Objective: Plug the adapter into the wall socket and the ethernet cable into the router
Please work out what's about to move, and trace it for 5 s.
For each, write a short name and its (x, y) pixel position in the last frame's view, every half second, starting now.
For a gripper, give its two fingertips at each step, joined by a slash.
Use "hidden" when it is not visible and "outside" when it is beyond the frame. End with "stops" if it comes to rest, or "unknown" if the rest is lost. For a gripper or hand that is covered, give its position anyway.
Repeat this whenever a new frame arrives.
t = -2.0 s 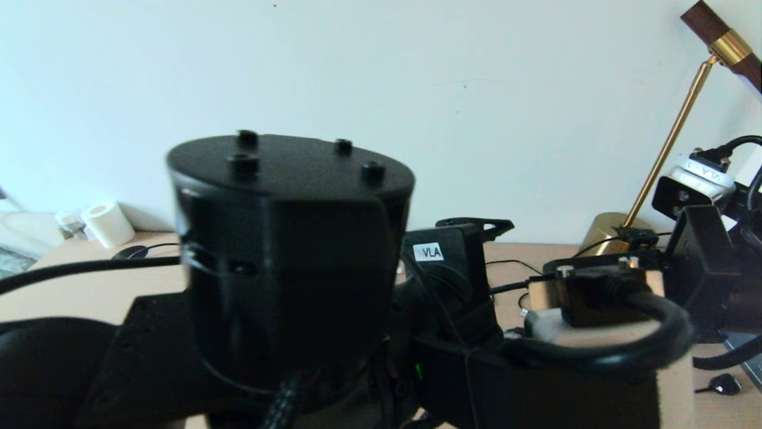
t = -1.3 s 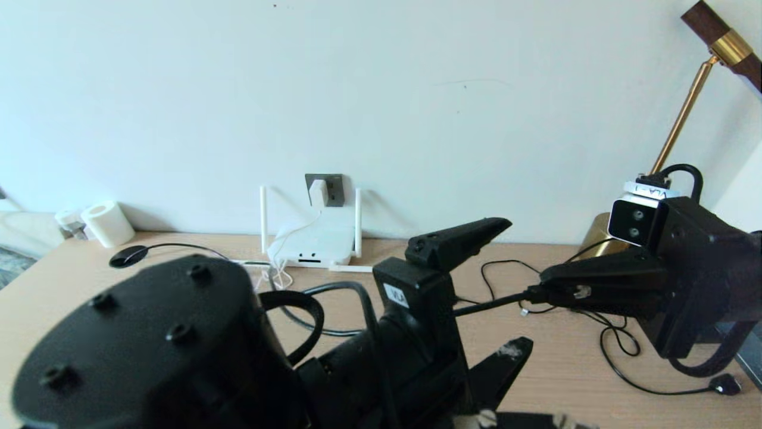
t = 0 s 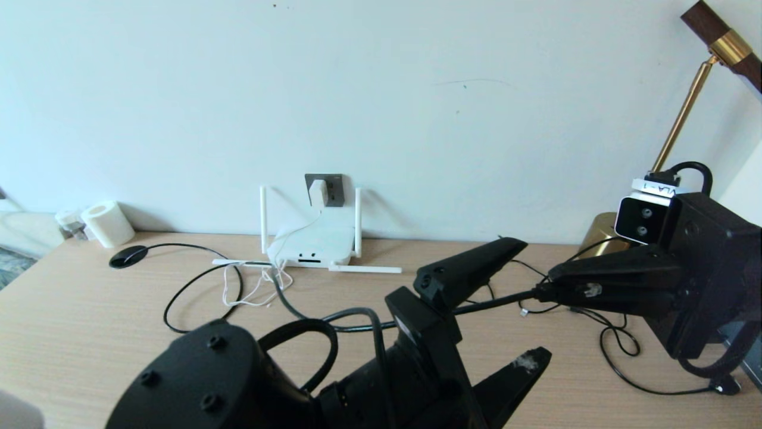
black ethernet cable: (321, 310) (321, 310) (320, 311) (319, 312) (319, 313) (319, 313) (319, 316) (319, 316) (307, 312) (295, 307) (282, 302)
left gripper: (526, 243)/(548, 350) (530, 243)/(553, 352) (541, 269)/(555, 335) (547, 299)/(556, 321) (547, 292)/(556, 325) (545, 267)/(556, 336) (532, 249)/(545, 338) (542, 294)/(549, 318) (514, 277)/(520, 294) (482, 255)/(489, 269) (448, 233)/(456, 245)
right gripper: (548, 273)/(544, 292) (545, 274)/(541, 293) (542, 277)/(538, 296) (539, 280)/(535, 298) (538, 282)/(534, 300) (538, 282)/(533, 301) (539, 285)/(535, 305) (538, 287)/(536, 306) (552, 266)/(552, 297) (568, 243)/(569, 286) (579, 226)/(581, 279)

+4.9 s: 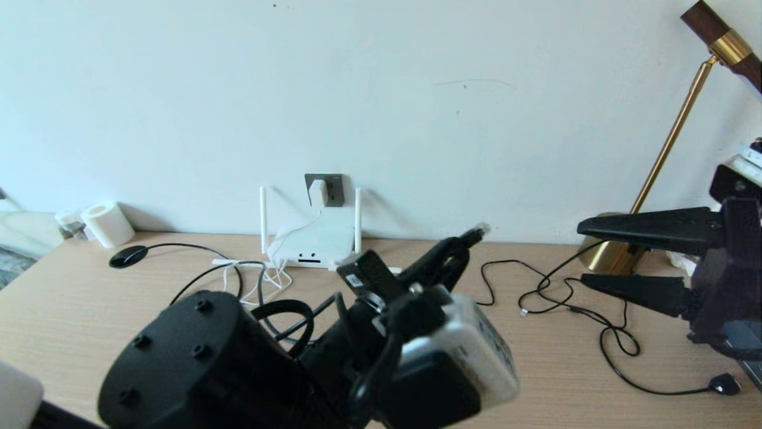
black ethernet cable: (286, 304) (273, 297) (259, 295) (240, 314) (220, 334) (220, 335) (220, 334) (224, 335) (226, 336) (224, 334) (219, 325)
left gripper: (460, 240)/(467, 251) (417, 215)/(425, 227) (378, 204)/(387, 215) (363, 279)/(369, 291) (348, 354)/(351, 367) (318, 360)/(322, 371) (294, 340)/(298, 348) (291, 331)/(295, 338) (289, 323)/(293, 329) (287, 323)/(292, 328) (281, 307)/(286, 311)

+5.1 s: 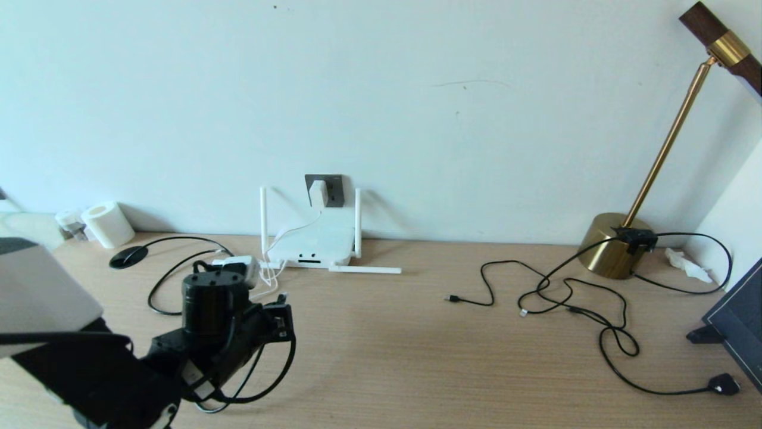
black ethernet cable: (217, 322) (220, 313) (222, 307) (219, 302) stops
left gripper: (279, 302)/(285, 305) (290, 286)/(296, 289) (292, 278)/(298, 282) (285, 272)/(291, 275) (281, 271)/(287, 274) (281, 271)/(287, 274) (283, 271)/(289, 275) stops

